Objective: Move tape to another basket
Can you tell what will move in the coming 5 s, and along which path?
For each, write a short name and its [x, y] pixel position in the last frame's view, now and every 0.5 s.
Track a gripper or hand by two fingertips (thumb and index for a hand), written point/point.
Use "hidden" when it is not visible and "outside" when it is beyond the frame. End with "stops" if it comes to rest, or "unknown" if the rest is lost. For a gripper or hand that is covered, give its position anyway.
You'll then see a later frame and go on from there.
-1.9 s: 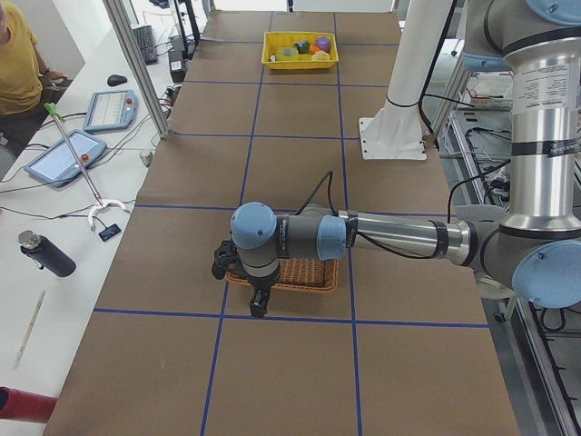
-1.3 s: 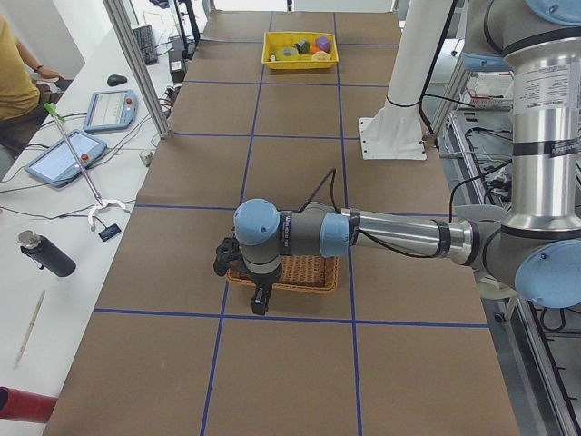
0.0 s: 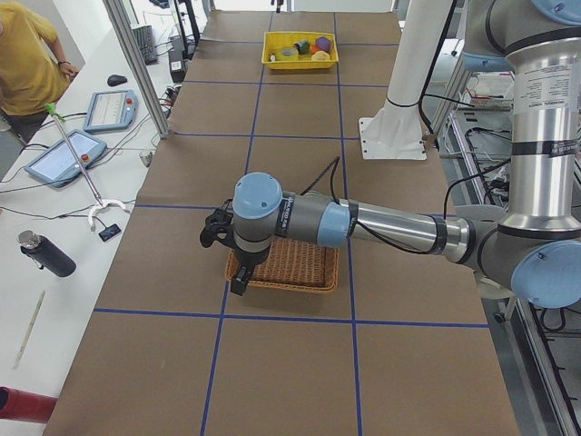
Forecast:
yellow tape roll: [288, 53] [288, 53] [288, 53] [288, 53] [286, 50] [282, 45] [279, 40] [267, 37] [258, 39] [261, 53] [264, 66]
human hand on the left: outside outside [49, 84]/[56, 89] [51, 89]/[57, 94] [50, 92]/[56, 96] [48, 92]/[53, 97] [45, 93]/[51, 97] stops
human hand on the right: [71, 74]/[76, 77] [57, 75]/[59, 81] [48, 77]/[49, 86] [53, 82]/[55, 91] [53, 84]/[57, 93] [51, 84]/[56, 93] [50, 84]/[54, 93] [47, 83]/[50, 92] [44, 82]/[47, 91] [41, 84]/[44, 92] [39, 85]/[42, 92]
robot's left gripper: [241, 290]/[256, 259] [239, 288]/[254, 258] [237, 286]/[253, 257] [236, 286]/[253, 256] [236, 285]/[253, 256] [235, 285]/[252, 256] [236, 286]/[253, 257] [232, 274]/[250, 246] [216, 238]/[237, 213] [220, 185]/[239, 162] [234, 139]/[250, 116]
robot's right gripper: [279, 13]/[274, 7] [279, 33]/[273, 25] [283, 44]/[277, 36] [286, 49]/[281, 42] [289, 53]/[284, 47] [288, 53]/[286, 51] [281, 41]/[279, 39] [266, 31]/[265, 29] [255, 35]/[254, 33] [255, 43]/[254, 42] [259, 64]/[259, 63]

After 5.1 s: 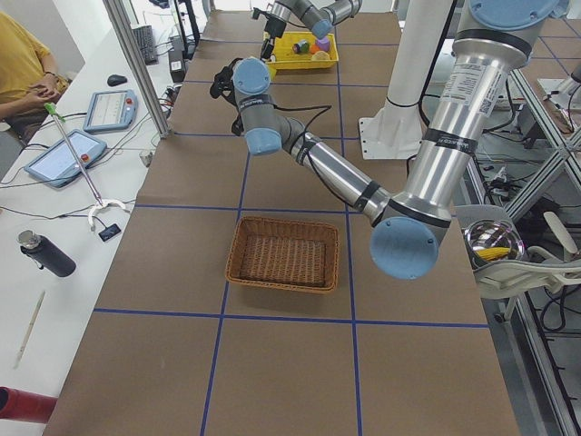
yellow tape roll: [265, 70] hidden hidden hidden [263, 93] [266, 93] [266, 93] hidden hidden hidden hidden
robot's left gripper: [240, 129]/[255, 106] [245, 108]/[257, 85] [243, 109]/[253, 86] [246, 108]/[256, 84] [250, 101]/[260, 77] [255, 100]/[264, 78] [257, 97]/[263, 83] [257, 98]/[262, 84] [255, 99]/[260, 85] [254, 105]/[257, 90] [252, 124]/[252, 108]
robot's right gripper: [260, 68]/[260, 68] [252, 83]/[252, 82] [254, 87]/[254, 87] [257, 89]/[256, 89] [258, 91]/[258, 90] [260, 91]/[259, 90] [261, 89]/[260, 89] [266, 82]/[262, 82] [262, 73]/[258, 74] [246, 57]/[245, 54] [236, 40]/[235, 34]

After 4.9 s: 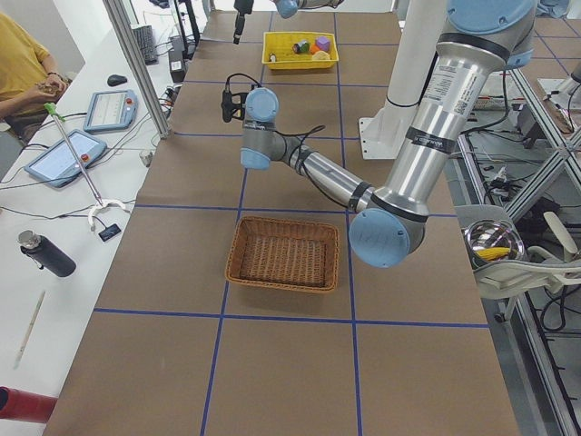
yellow tape roll: hidden hidden hidden [270, 212] [270, 231] [268, 242] [263, 244] [266, 242] [270, 240] hidden hidden
robot's left gripper: [253, 118]/[254, 102] [251, 144]/[251, 127] [264, 189]/[262, 172] [279, 222]/[274, 206] [283, 251]/[277, 235] [274, 252]/[270, 236] [272, 255]/[269, 235] [272, 255]/[269, 227] [253, 256]/[257, 226] [223, 271]/[234, 240] [223, 317]/[237, 288]
robot's right gripper: [237, 45]/[237, 40] [237, 27]/[236, 20] [248, 10]/[245, 1] outside outside stops

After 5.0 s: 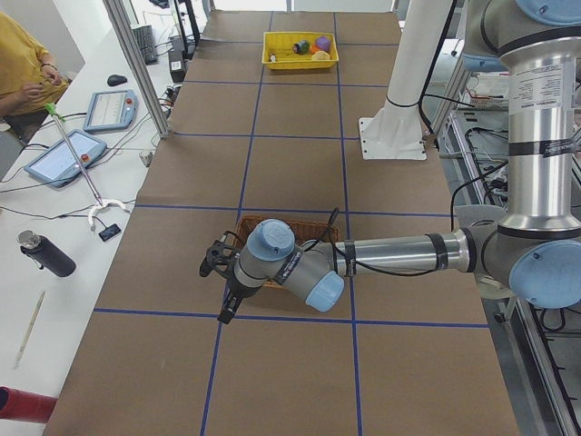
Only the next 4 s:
human hand on the left: [38, 84]/[43, 90] [33, 80]/[41, 85] [32, 78]/[41, 83] [38, 84]/[46, 89] [43, 91]/[50, 95] [45, 94]/[52, 99] stops
robot's left gripper: [223, 317]/[237, 288] [250, 338]/[260, 306] [258, 332]/[266, 300] [258, 322]/[266, 290] stops

